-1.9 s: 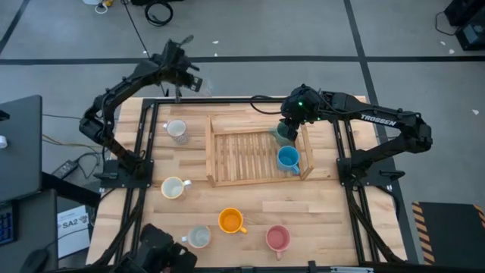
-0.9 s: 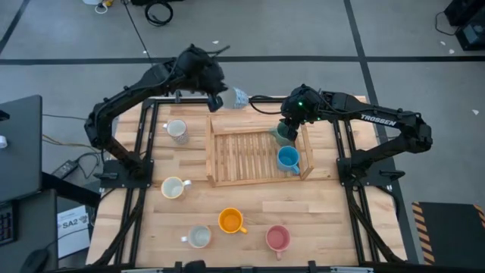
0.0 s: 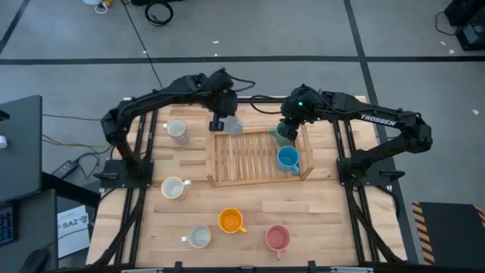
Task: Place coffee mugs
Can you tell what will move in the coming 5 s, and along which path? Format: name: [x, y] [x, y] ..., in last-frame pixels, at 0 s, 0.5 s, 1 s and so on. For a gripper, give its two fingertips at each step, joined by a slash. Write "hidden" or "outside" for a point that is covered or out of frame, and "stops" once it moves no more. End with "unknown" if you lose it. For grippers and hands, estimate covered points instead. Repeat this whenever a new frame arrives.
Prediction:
white mug with blue pattern: [230, 125] [225, 134] stops
robot's left gripper: [232, 113]/[232, 114] [228, 126]/[227, 127] [226, 128]/[226, 129] [226, 127]/[226, 129] [227, 126]/[226, 131] [229, 123]/[227, 132] [232, 122]/[230, 130] [232, 122]/[231, 130] [232, 119]/[230, 128] [220, 122]/[219, 132] [208, 128]/[207, 139]

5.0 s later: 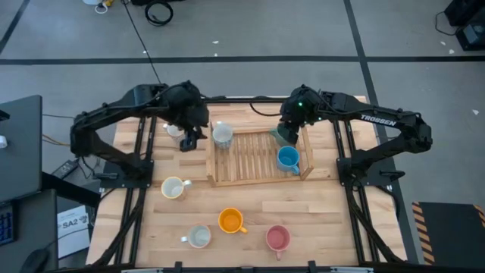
robot's left gripper: [208, 128]/[207, 139] [196, 140]/[197, 150] stops
robot's right gripper: [278, 126]/[280, 121] [271, 147]/[271, 142] [278, 185]/[278, 180] [290, 210]/[290, 205] [289, 215]/[290, 209] [282, 224]/[283, 217] [281, 229]/[281, 223] [279, 229]/[279, 222] [280, 232]/[280, 226] [279, 229]/[279, 226] [278, 228]/[278, 226]

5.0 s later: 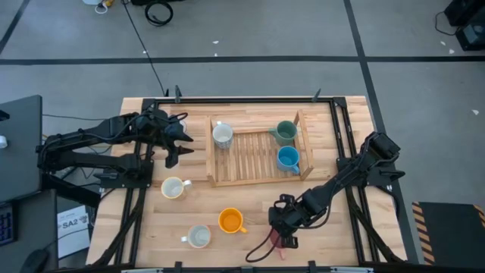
pink mug: [280, 238] [275, 231] [266, 196] [259, 166] [262, 160] [264, 157] [265, 160] [266, 162] [266, 162] [268, 166] [268, 166]
robot's right gripper: [278, 228]/[278, 226] [271, 222]/[270, 220] [258, 187]/[257, 185] [254, 155]/[254, 153] [256, 148]/[256, 146] [263, 149]/[262, 147] [262, 151]/[262, 149] [263, 155]/[262, 153] [262, 155]/[262, 154] [265, 158]/[264, 157] [265, 159]/[264, 157]

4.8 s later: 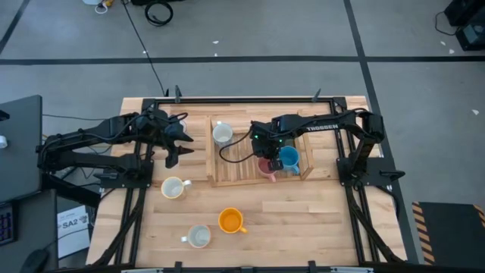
robot's left gripper: [194, 141]/[195, 151] [194, 141]/[195, 151] [194, 141]/[195, 151] [194, 141]/[195, 151] [193, 137]/[195, 147] [186, 119]/[191, 128] [161, 112]/[169, 118] [161, 114]/[168, 119] [164, 118]/[171, 123] [168, 117]/[175, 122] [170, 121]/[176, 125]
robot's right gripper: [265, 159]/[264, 157] [265, 159]/[264, 156] [265, 161]/[264, 155] [265, 160]/[264, 153] [265, 160]/[264, 153] [265, 160]/[264, 153] [265, 159]/[264, 152] [266, 152]/[264, 145] [260, 143]/[259, 136] stops

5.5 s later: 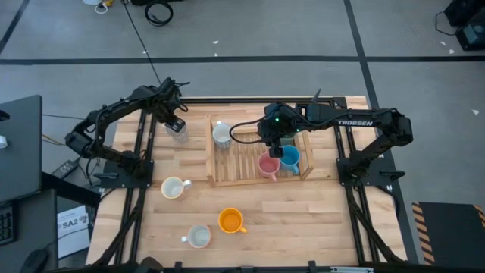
white mug with pink pattern: [177, 130] [178, 130] [174, 118] [178, 97] [193, 100] [210, 111] [226, 126] [237, 133] [235, 132] [231, 129] [226, 128]
robot's left gripper: [172, 122]/[174, 124] [172, 123]/[173, 123] [170, 112]/[171, 113] [171, 90]/[172, 91] [184, 90]/[185, 90] [205, 99]/[205, 100] [220, 114]/[221, 115] [235, 122]/[236, 123] [234, 124]/[235, 125] [226, 119]/[227, 120] [222, 119]/[223, 120]
robot's right gripper: [258, 142]/[257, 135] [258, 142]/[257, 135] [258, 142]/[257, 135] [258, 142]/[257, 134] [248, 125]/[250, 117] [240, 108]/[244, 103] [239, 109]/[242, 104] [247, 123]/[251, 118] stops

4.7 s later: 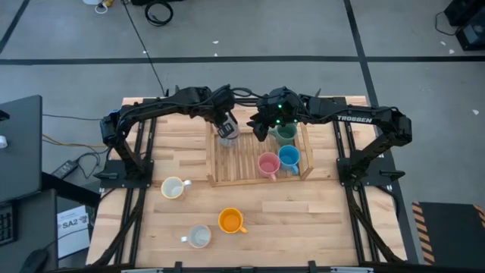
white mug with pink pattern: [228, 127] [225, 128] [227, 126] [237, 127] [247, 127] [246, 130] [240, 130] stops
robot's left gripper: [224, 118]/[225, 119] [221, 118]/[222, 119] [222, 114]/[222, 115] [237, 108]/[238, 110] [248, 113]/[249, 114] [249, 120]/[249, 121] [240, 121]/[241, 122] [239, 121]/[240, 122] [240, 125]/[240, 126] stops
robot's right gripper: [247, 124]/[250, 119] [247, 124]/[250, 119] [247, 124]/[250, 119] [258, 121]/[261, 115] [271, 111]/[274, 106] stops

